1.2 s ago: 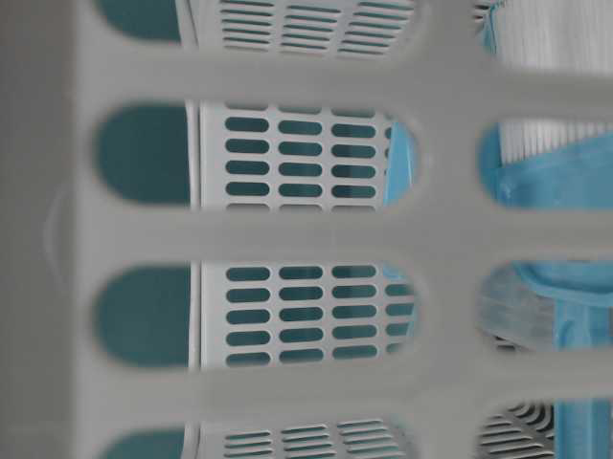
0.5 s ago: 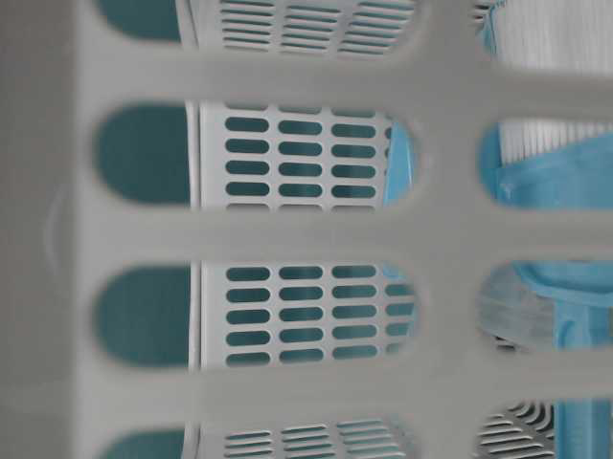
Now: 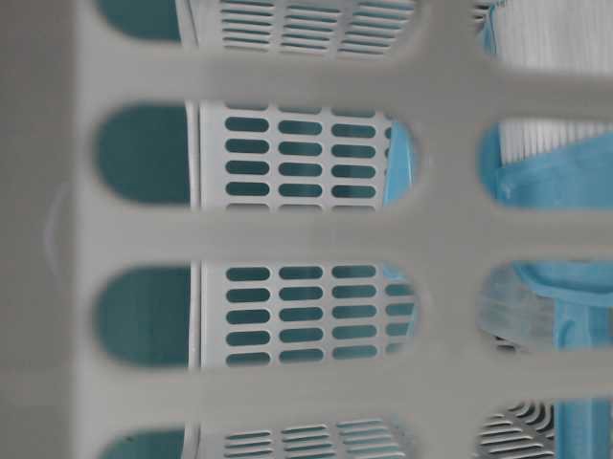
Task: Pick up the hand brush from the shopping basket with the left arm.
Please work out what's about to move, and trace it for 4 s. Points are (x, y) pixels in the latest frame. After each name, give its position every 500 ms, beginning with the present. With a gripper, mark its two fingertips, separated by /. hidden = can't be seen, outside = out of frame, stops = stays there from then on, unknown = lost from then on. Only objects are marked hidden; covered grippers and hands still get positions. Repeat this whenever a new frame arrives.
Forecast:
blue hand brush: (571, 225) (571, 225) (571, 225) (571, 225) (571, 225) (571, 225) (549, 214) (515, 200) (62, 177)
black gripper: outside outside (582, 430)/(541, 421) (606, 442)/(579, 425) (611, 441)/(597, 423) (611, 426)/(602, 420) (595, 428)/(580, 420) (575, 435)/(551, 421) outside

